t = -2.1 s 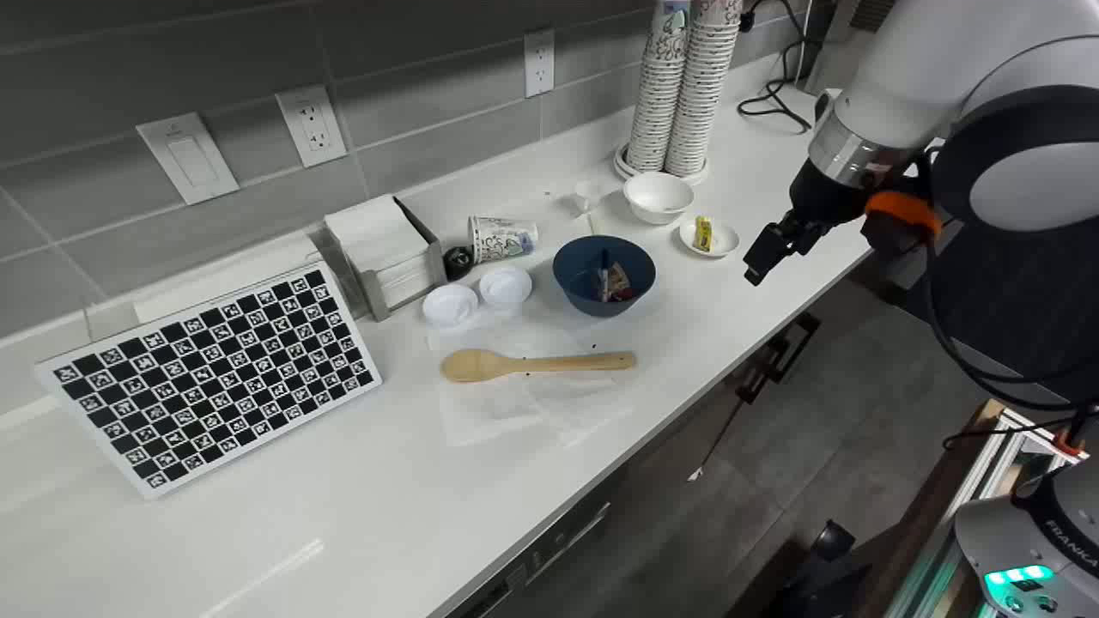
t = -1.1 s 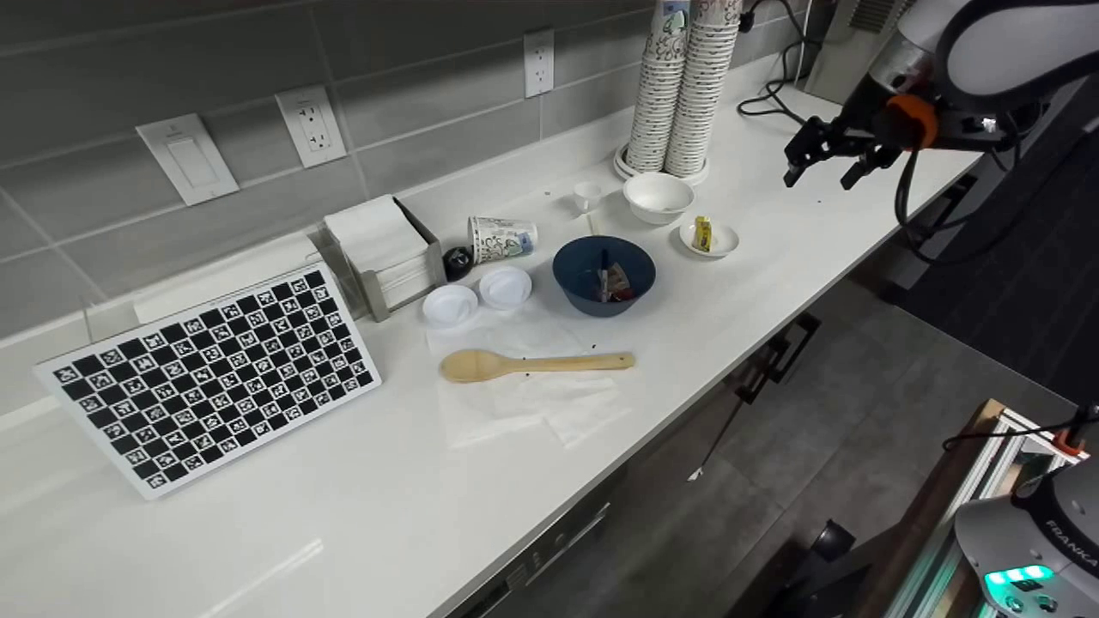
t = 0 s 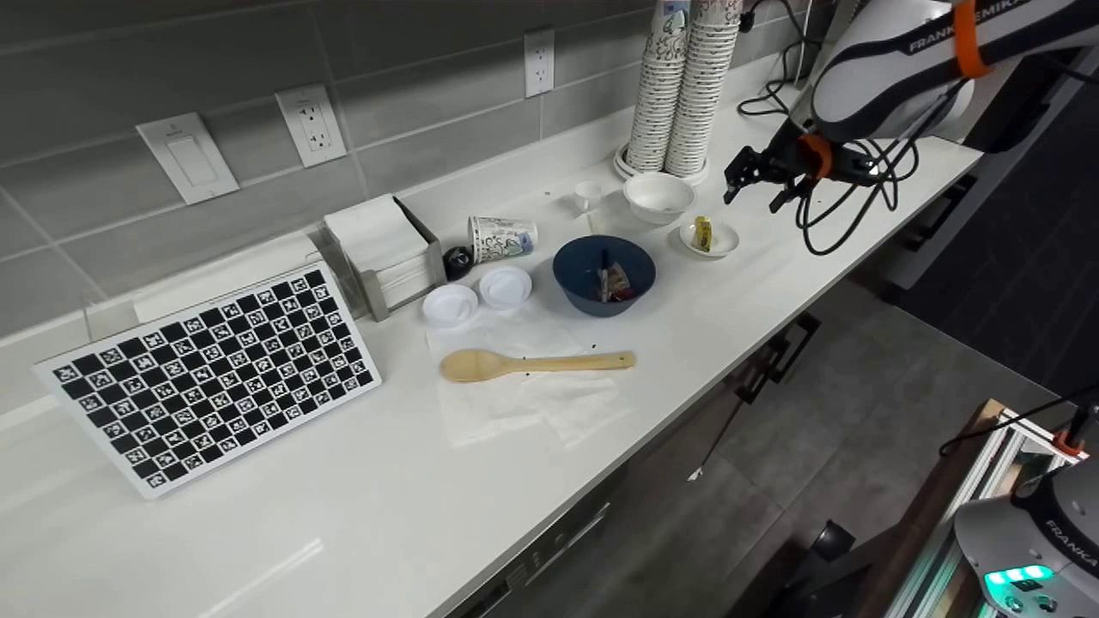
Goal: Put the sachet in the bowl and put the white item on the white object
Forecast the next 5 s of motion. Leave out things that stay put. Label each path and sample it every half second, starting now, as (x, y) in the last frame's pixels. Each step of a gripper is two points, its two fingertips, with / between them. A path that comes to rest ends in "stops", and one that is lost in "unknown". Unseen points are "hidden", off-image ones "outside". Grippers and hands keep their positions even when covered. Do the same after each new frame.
yellow sachet: (702, 233) (702, 233) (702, 233) (701, 233) (699, 232) (704, 225) (693, 216) (649, 223) (613, 252) (604, 262) (595, 271)
gripper: (769, 210)/(727, 202) (736, 218)/(706, 210) (728, 226)/(703, 220) (716, 230)/(698, 225) (705, 229)/(701, 228) (704, 222)/(703, 222) (703, 206)/(702, 206) (650, 222)/(649, 222) (614, 247)/(614, 247) (590, 260)/(589, 260) (596, 262)/(578, 263)

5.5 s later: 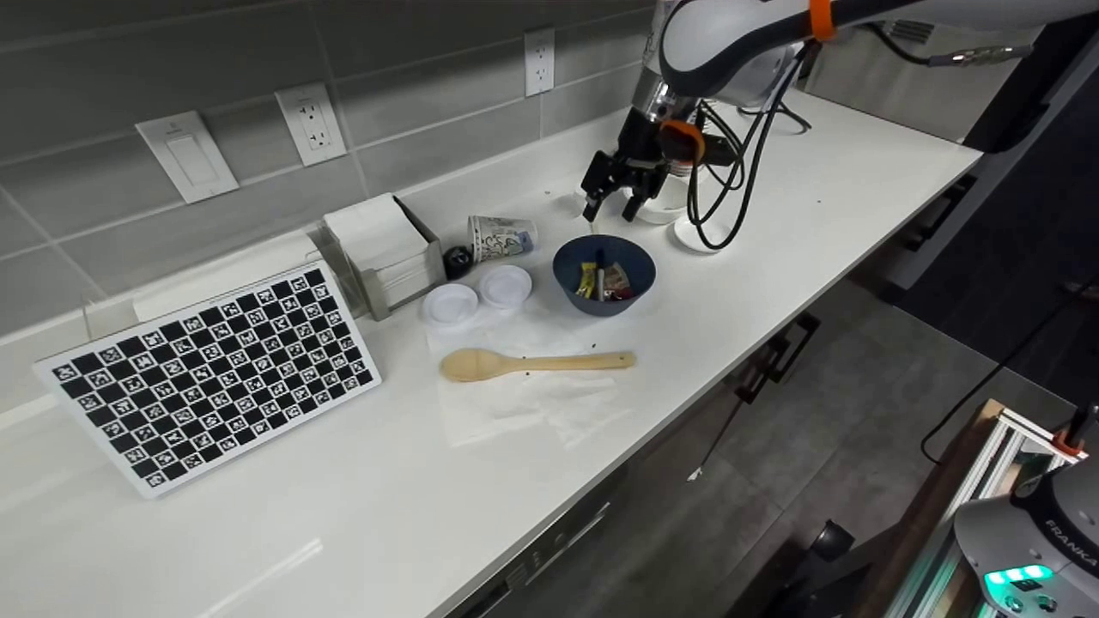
small white cup: (586, 197) (586, 197) (586, 197) (586, 197) (586, 197) (586, 197) (586, 197) (586, 197) (584, 197) (569, 192) (544, 157)
gripper: (627, 219)/(591, 220) (635, 210)/(597, 209) (627, 206)/(584, 202) (611, 206)/(568, 199) (609, 206)/(567, 198) (612, 212)/(571, 205) (600, 215)/(573, 212) (599, 210)/(575, 209) (589, 211)/(583, 211) (576, 204)/(571, 204) (547, 163)/(542, 162)

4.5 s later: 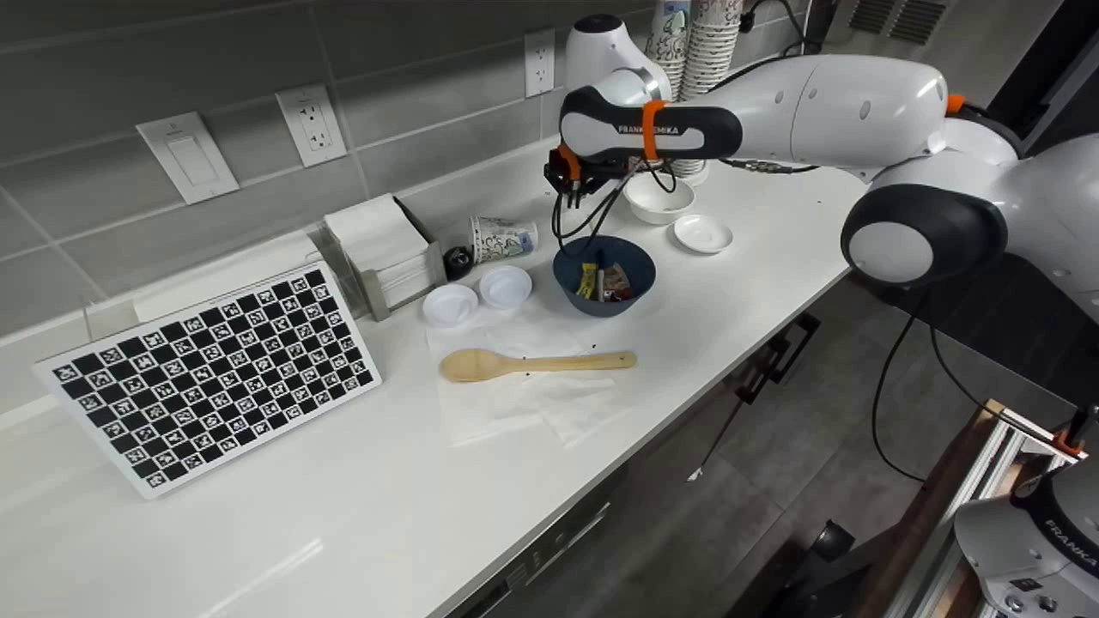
small white cup: (570, 194) (546, 159) (552, 156) (587, 165) (630, 172) (679, 188) (705, 208) (707, 219) stops
gripper: (577, 206)/(572, 205) (549, 165)/(543, 164) (568, 173)/(562, 172) (577, 177)/(571, 176) (623, 178)/(617, 177) (690, 199)/(684, 198) (722, 216)/(716, 215) (715, 224)/(710, 223) (711, 234)/(705, 233) stops

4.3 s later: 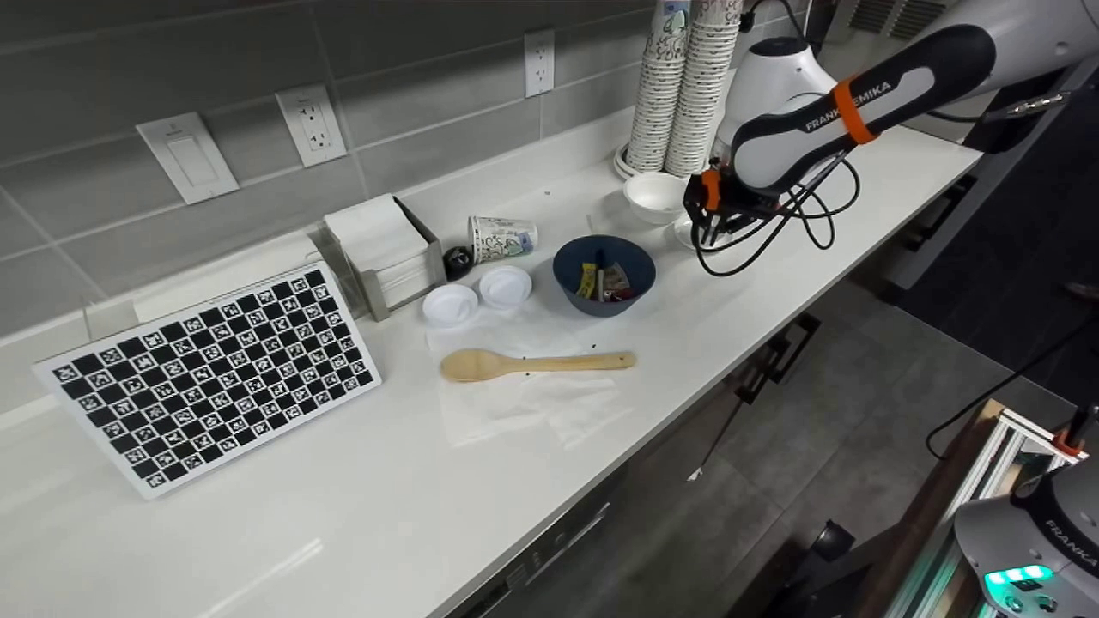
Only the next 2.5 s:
gripper: (711, 242)/(705, 241) (707, 242)/(701, 240) (705, 239)/(699, 238) (715, 238)/(692, 234) (731, 216)/(681, 209) (796, 198)/(745, 197)

